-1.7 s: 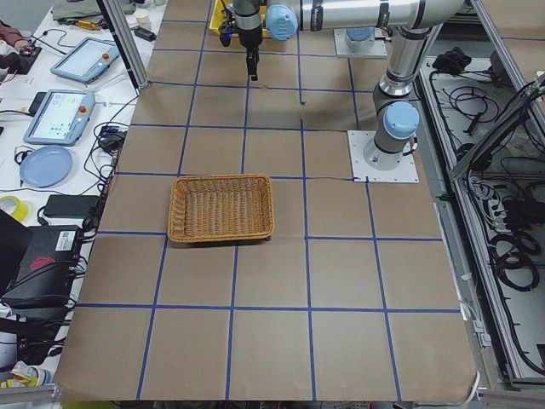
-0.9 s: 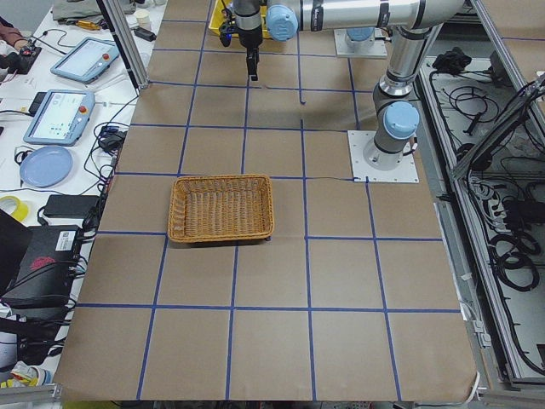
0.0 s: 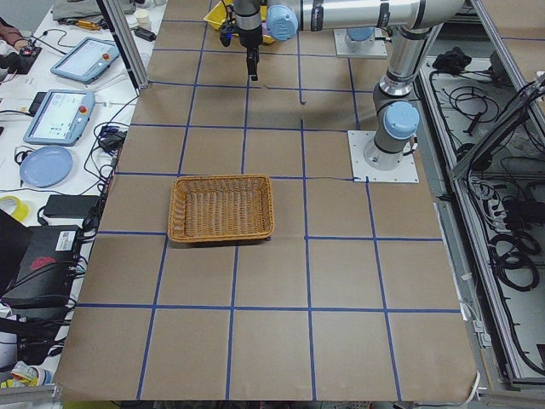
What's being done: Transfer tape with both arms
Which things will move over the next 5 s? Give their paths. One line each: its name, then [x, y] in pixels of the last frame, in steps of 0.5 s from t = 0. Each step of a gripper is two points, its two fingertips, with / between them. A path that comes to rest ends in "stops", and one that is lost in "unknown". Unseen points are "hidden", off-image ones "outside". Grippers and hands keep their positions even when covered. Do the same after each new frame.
yellow tape roll: hidden hidden [213, 40] [212, 51] [211, 66] [211, 77] [212, 79] stops
left gripper: outside [224, 13]/[224, 10] [216, 27]/[216, 24] [212, 46]/[212, 42] [211, 61]/[211, 57] [211, 71]/[210, 66] outside outside outside outside outside
right gripper: [255, 80]/[250, 74] [255, 81]/[250, 74] [255, 81]/[250, 74] [255, 81]/[250, 74] [255, 81]/[250, 74] [252, 81]/[248, 74] [245, 81]/[242, 74] [235, 80]/[233, 73] [220, 78]/[219, 72] [211, 79]/[211, 73] [205, 83]/[207, 77]

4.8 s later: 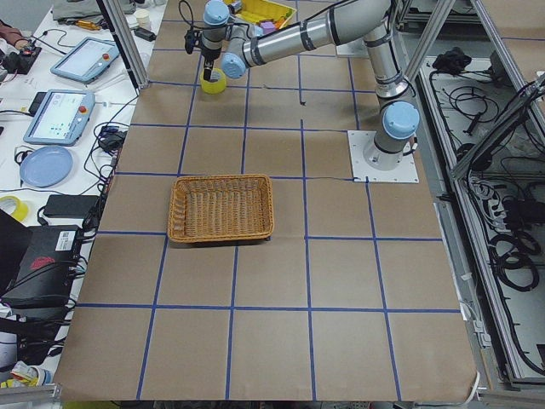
yellow tape roll: [213, 81] [213, 81] [213, 81] [214, 82] [216, 87] [218, 102] [220, 117] [227, 147] [238, 184] [242, 210] [234, 215]
right gripper: [207, 80]/[208, 74] [205, 86]/[206, 79] [208, 91]/[209, 83] [211, 94]/[212, 87] [213, 98]/[213, 94] [215, 114]/[214, 110] [217, 131]/[215, 126] [224, 161]/[223, 156] [234, 198]/[234, 193] [238, 221]/[239, 215] [231, 218]/[232, 210]

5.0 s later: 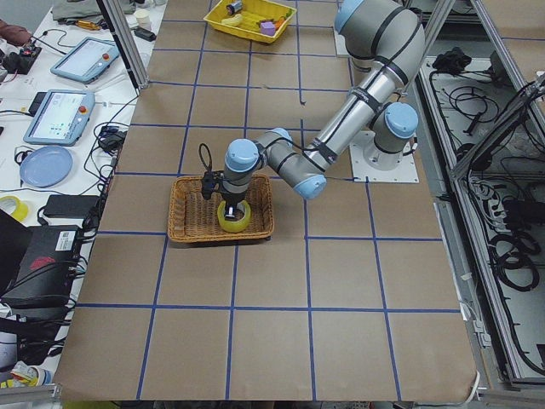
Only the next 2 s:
right gripper: [230, 218]/[232, 210] [232, 168]/[232, 161] [235, 118]/[232, 112] [240, 83]/[237, 77] [250, 69]/[247, 63]

